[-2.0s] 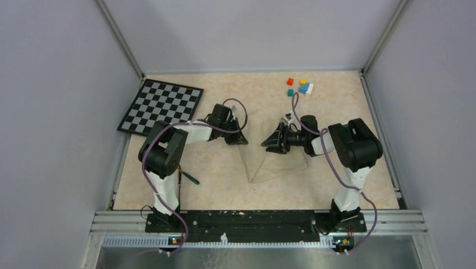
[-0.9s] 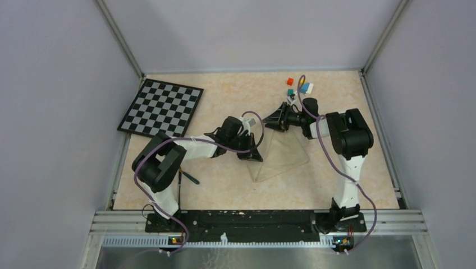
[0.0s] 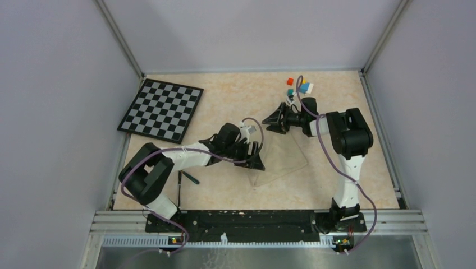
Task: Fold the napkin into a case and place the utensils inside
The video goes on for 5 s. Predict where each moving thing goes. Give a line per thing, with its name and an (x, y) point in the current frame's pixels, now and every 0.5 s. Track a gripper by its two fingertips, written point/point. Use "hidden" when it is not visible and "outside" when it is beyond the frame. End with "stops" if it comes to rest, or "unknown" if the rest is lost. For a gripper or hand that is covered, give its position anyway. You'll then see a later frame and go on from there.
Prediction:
robot's left gripper: (254, 167)/(264, 168) (264, 162)/(274, 164) (261, 177)/(269, 182) (256, 173)/(267, 177) (242, 142)/(252, 142) (239, 149)/(244, 148) (204, 129)/(220, 124) (177, 139)/(194, 131) (177, 142)/(194, 134) (183, 148)/(201, 139) (224, 160)/(236, 147)
robot's right gripper: (262, 122)/(265, 128) (257, 126)/(260, 132) (260, 121)/(263, 127) (265, 117)/(269, 123) (281, 150)/(284, 152) (289, 164)/(293, 166) (259, 171)/(269, 167) (245, 180)/(249, 178) (245, 185)/(252, 180) (251, 180)/(252, 180) (251, 177)/(251, 177)

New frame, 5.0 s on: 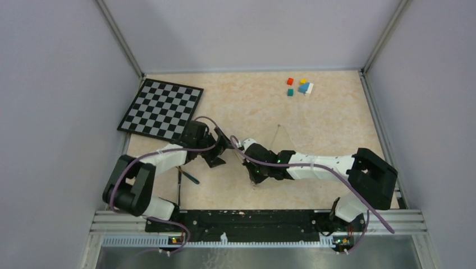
beige cloth napkin: (269, 157) (269, 157) (229, 164) (210, 164) (235, 161) (238, 157) (238, 157) (238, 157) (239, 157) (240, 158) (244, 159)
robot's left gripper: (226, 161)/(237, 148) (238, 157)/(242, 150) (213, 141)/(213, 141) (233, 133)/(233, 133) (259, 135)/(263, 134) (253, 135)/(267, 135) (263, 171)/(270, 173) (264, 171)/(269, 173) (266, 175)/(266, 175) (269, 174)/(269, 175) (270, 172)/(277, 174)
robot's right gripper: (251, 177)/(252, 177) (252, 176)/(252, 176) (219, 183)/(219, 183) (240, 173)/(240, 173) (268, 177)/(272, 177) (273, 176)/(278, 177) (270, 176)/(271, 176) (270, 176)/(270, 176) (269, 177)/(270, 177) (270, 178)/(270, 178) (275, 179)/(282, 181)

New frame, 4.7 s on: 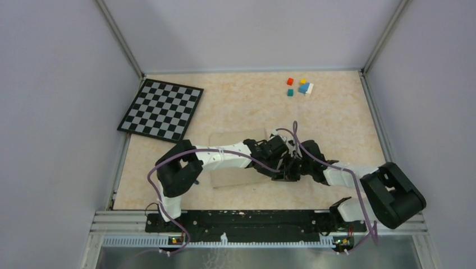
beige cloth napkin: (240, 158) (246, 159) (252, 160) (255, 161) (256, 160) (257, 159) (257, 159) (258, 159) (262, 159) (268, 158) (269, 158)
robot's left gripper: (271, 175)/(272, 175) (266, 164)/(276, 167) (232, 158)/(245, 160) (221, 151)/(234, 148) (220, 145)/(229, 140) (220, 144)/(231, 139) (228, 138)/(238, 134) (224, 136)/(236, 132) (220, 139)/(232, 135) (196, 149)/(212, 142) (185, 149)/(201, 141)
robot's right gripper: (272, 178)/(274, 178) (273, 178)/(281, 180) (276, 176)/(276, 176) (285, 162)/(297, 164) (252, 130)/(259, 134) (264, 125)/(270, 129) (266, 122)/(271, 127) (263, 130)/(271, 132) (279, 153)/(289, 155) (246, 186)/(258, 177) (246, 189)/(256, 182)

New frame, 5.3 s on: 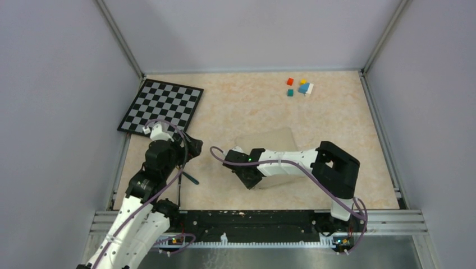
beige cloth napkin: (269, 158) (268, 159) (267, 160) (266, 162) (252, 162) (251, 163) (251, 164) (247, 164) stops
robot's left gripper: (184, 149)/(201, 141) (205, 157)/(219, 147) (234, 161)/(241, 148) (232, 147)/(232, 146) (210, 155)/(210, 155) (221, 150)/(221, 150) (225, 147)/(225, 147) (212, 149)/(212, 149) (224, 147)/(224, 147) stops
robot's right gripper: (251, 185)/(253, 183) (250, 184)/(250, 184) (250, 183)/(250, 182) (250, 184)/(251, 184) (245, 191)/(246, 191) (256, 186)/(256, 186) (258, 189)/(258, 189) (244, 193)/(244, 193) (253, 189)/(253, 189) stops

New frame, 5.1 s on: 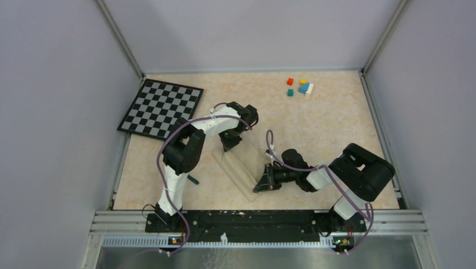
beige cloth napkin: (244, 166) (244, 166) (244, 166) (244, 166) (244, 166) (245, 166) (246, 167) (250, 169) (252, 168) stops
robot's left gripper: (225, 150)/(225, 150) (224, 151)/(224, 151) (223, 151)/(223, 151) (221, 151)/(229, 148) (211, 140)/(226, 132) (222, 150)/(222, 150) (228, 150)/(228, 150) (230, 150)/(230, 150) stops
robot's right gripper: (254, 190)/(254, 190) (253, 190)/(255, 190) (249, 176)/(255, 172) (249, 182)/(251, 181) (250, 181)/(251, 181) (254, 181)/(254, 181) (253, 181)/(254, 181) (227, 164)/(230, 163) (216, 162)/(219, 160) (220, 168)/(223, 167) (234, 183)/(237, 181)

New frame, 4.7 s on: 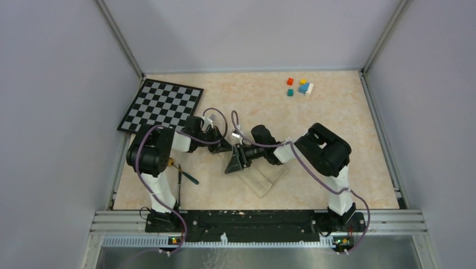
robot's left gripper: (233, 149)/(233, 149) (234, 148)/(234, 148) (234, 148)/(234, 148) (230, 144)/(238, 140) (223, 148)/(233, 144) (232, 143)/(243, 139) (244, 160)/(262, 162) (258, 183)/(273, 187) (263, 182)/(274, 185) (264, 185)/(268, 186) (263, 187)/(263, 187)
robot's right gripper: (225, 173)/(228, 171) (239, 189)/(242, 186) (254, 200)/(256, 198) (256, 162)/(260, 162) (251, 168)/(256, 167) (238, 187)/(243, 187) (275, 154)/(283, 156) (267, 178)/(269, 179) (292, 156)/(301, 161) (290, 164)/(299, 169) (281, 162)/(289, 168)

